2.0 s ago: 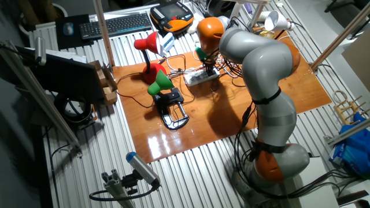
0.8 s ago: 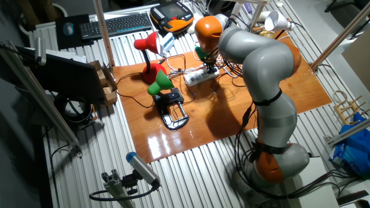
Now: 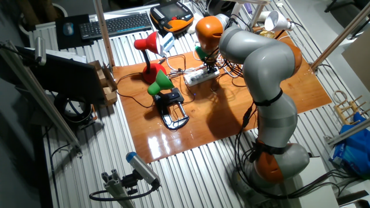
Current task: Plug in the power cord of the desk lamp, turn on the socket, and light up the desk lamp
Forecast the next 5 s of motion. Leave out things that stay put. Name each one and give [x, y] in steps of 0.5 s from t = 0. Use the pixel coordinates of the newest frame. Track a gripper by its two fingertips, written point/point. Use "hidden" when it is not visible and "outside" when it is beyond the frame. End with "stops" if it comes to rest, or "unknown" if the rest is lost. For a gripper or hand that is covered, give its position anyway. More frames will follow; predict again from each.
gripper: [208, 69]/[210, 72] [209, 70]/[210, 71] [208, 70]/[209, 72] [208, 69]/[210, 73] [207, 67]/[211, 73] [208, 67]/[209, 69] [207, 66]/[209, 70] [207, 62]/[210, 71] [209, 57]/[212, 65] [211, 56]/[214, 60] [213, 58]/[213, 58]

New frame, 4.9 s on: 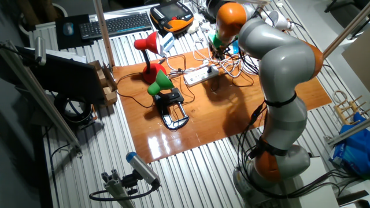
gripper: [213, 58]/[213, 58] [212, 58]/[212, 58] [212, 58]/[212, 58] [211, 57]/[211, 57] [211, 57]/[211, 57] [211, 59]/[211, 59] [211, 59]/[211, 59] [211, 60]/[211, 60] [210, 61]/[210, 61] [207, 63]/[207, 63] [207, 64]/[207, 64]

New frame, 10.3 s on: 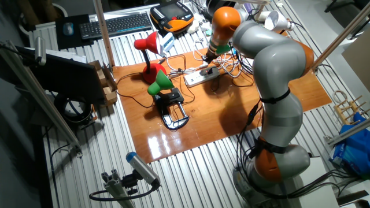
gripper: [207, 63]/[207, 63] [211, 58]/[211, 58] [216, 55]/[216, 55] [222, 54]/[222, 54] [227, 54]/[227, 54] [230, 54]/[230, 54] [234, 53]/[234, 53] stops

